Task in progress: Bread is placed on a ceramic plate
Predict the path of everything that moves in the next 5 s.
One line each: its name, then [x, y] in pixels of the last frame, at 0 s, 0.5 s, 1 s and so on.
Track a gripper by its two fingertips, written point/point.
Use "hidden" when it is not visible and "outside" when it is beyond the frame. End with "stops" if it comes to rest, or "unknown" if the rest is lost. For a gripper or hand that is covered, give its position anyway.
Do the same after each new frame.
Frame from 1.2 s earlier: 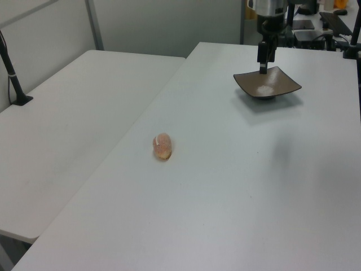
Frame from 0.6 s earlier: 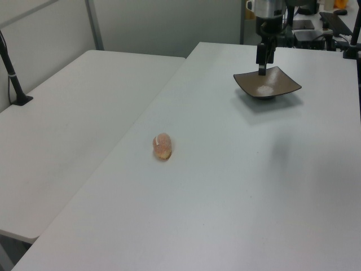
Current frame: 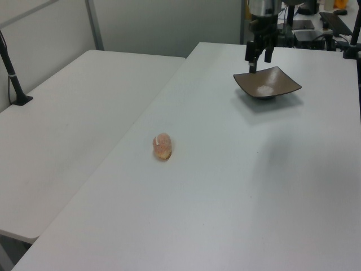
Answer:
bread roll: [162, 146] [162, 146] [162, 146] [162, 146] [162, 146] [163, 146] [163, 145] [162, 136] [180, 105] [212, 81] [242, 75]
gripper: [267, 63]/[252, 73] [247, 73]/[223, 76] [215, 99]/[189, 97] [191, 123]/[166, 120] [181, 135]/[158, 133] [177, 139]/[154, 137] [168, 141]/[158, 141] [165, 132]/[157, 131] [182, 96]/[174, 95] [215, 75]/[208, 76] [247, 65]/[241, 67]

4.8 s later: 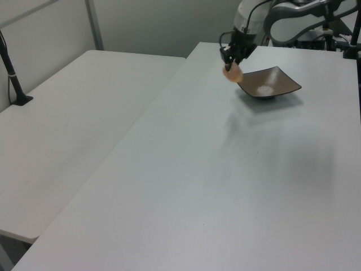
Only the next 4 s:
bread roll: [233, 72] [253, 77] [259, 85] [266, 86] [272, 85] stops
gripper: [236, 67]/[229, 69] [255, 72]/[248, 74] [261, 81]/[254, 84] [268, 77]/[252, 84] [267, 63]/[248, 71] [265, 44]/[248, 51] [269, 46]/[256, 56] [266, 58]/[256, 69] [267, 60]/[257, 71]

